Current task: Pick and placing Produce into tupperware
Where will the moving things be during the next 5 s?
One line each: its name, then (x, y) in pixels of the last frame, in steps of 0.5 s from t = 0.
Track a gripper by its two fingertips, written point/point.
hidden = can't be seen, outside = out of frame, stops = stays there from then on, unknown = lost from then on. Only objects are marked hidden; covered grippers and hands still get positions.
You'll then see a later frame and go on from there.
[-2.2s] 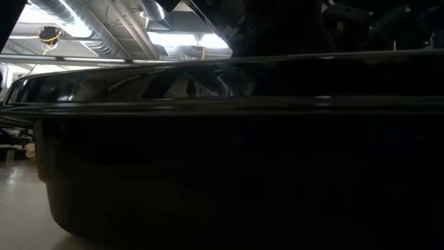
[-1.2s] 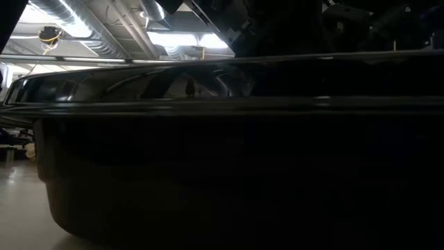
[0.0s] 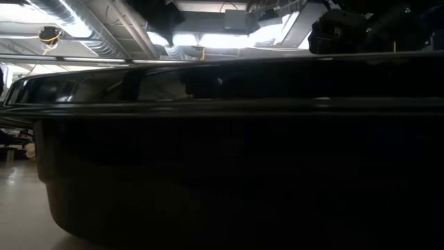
left gripper: (171, 46)/(185, 19) (89, 109)/(126, 102) (62, 147)/(106, 143) (59, 158)/(101, 155) (61, 161)/(101, 158) (62, 164)/(97, 161) (68, 164)/(92, 161) (74, 153)/(93, 150) (116, 105)/(136, 103) (185, 43)/(207, 37) (179, 87)/(203, 81)

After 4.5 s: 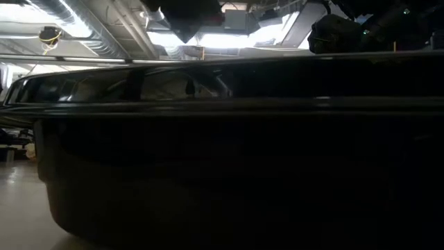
black plastic container: (239, 151) (239, 151) (239, 151) (239, 151) (239, 151) (241, 151) (248, 147) (251, 144) stops
left gripper: (185, 43)/(207, 37) (179, 87)/(203, 81) (172, 122)/(196, 116) (166, 136)/(191, 131) (162, 138)/(195, 132) (161, 136)/(203, 130) (180, 115)/(217, 108) (180, 58)/(205, 46) (160, 22)/(174, 6) (141, 33)/(158, 17) (126, 59)/(151, 44)
right gripper: (312, 80)/(336, 90) (312, 80)/(336, 90) (312, 80)/(336, 90) (312, 80)/(336, 90) (312, 80)/(336, 90) (312, 80)/(336, 90) (312, 80)/(336, 90) (312, 82)/(336, 92) (312, 92)/(339, 100) (308, 106)/(337, 112) (301, 121)/(332, 126)

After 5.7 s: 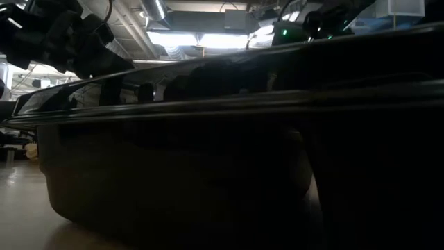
right gripper: (291, 142)/(325, 144) (291, 152)/(325, 154) (291, 160)/(324, 161) (292, 164)/(322, 165) (296, 165)/(317, 167) (298, 165)/(315, 167) (295, 155)/(311, 156) (278, 103)/(294, 104) (261, 52)/(276, 52) (255, 36)/(271, 37) (264, 76)/(284, 78)

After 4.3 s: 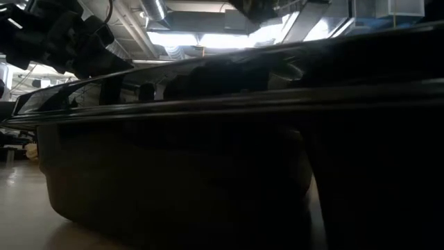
black plastic container: (251, 144) (251, 144) (251, 144) (251, 144) (251, 144) (258, 149) (269, 157) stops
left gripper: (104, 96)/(140, 81) (104, 96)/(140, 81) (104, 96)/(140, 81) (104, 96)/(140, 81) (104, 96)/(140, 81) (104, 96)/(140, 81) (106, 91)/(141, 80) (112, 79)/(142, 77) (135, 125)/(166, 124) (141, 139)/(175, 138) (147, 149)/(181, 148)
right gripper: (251, 21)/(265, 21) (261, 60)/(279, 61) (270, 99)/(293, 102) (278, 119)/(305, 122) (269, 122)/(305, 125) (250, 120)/(293, 124) (240, 93)/(277, 94) (240, 30)/(267, 25) (260, 6)/(280, 19) (305, 8)/(308, 36) (314, 14)/(315, 43)

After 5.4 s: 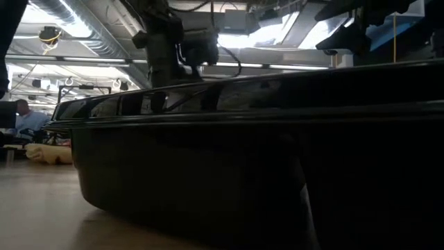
left gripper: (151, 156)/(186, 156) (154, 159)/(183, 159) (156, 163)/(181, 162) (159, 165)/(178, 165) (159, 165)/(175, 165) (164, 141)/(181, 140) (179, 62)/(191, 60) (188, 58)/(201, 54) (191, 122)/(210, 115) (189, 127)/(212, 119) (182, 124)/(218, 113)
right gripper: (315, 19)/(316, 47) (315, 19)/(316, 47) (315, 19)/(316, 47) (315, 19)/(316, 47) (315, 19)/(316, 47) (315, 19)/(316, 47) (315, 19)/(316, 48) (317, 24)/(317, 53) (320, 32)/(317, 60) (321, 29)/(318, 59) (322, 28)/(318, 58)

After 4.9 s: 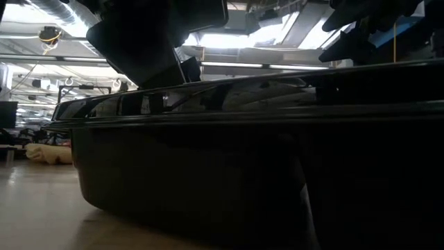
left gripper: (182, 128)/(219, 118) (185, 76)/(210, 68) (177, 14)/(186, 9) (144, 26)/(168, 18) (118, 63)/(157, 49) (111, 75)/(148, 60) stops
right gripper: (322, 28)/(318, 58) (319, 30)/(318, 60) (316, 53)/(323, 76) (319, 97)/(342, 108) (329, 122)/(359, 127) (329, 138)/(361, 142) (323, 154)/(355, 158) (324, 162)/(353, 164) (326, 161)/(351, 162) (328, 157)/(349, 159) (330, 154)/(347, 156)

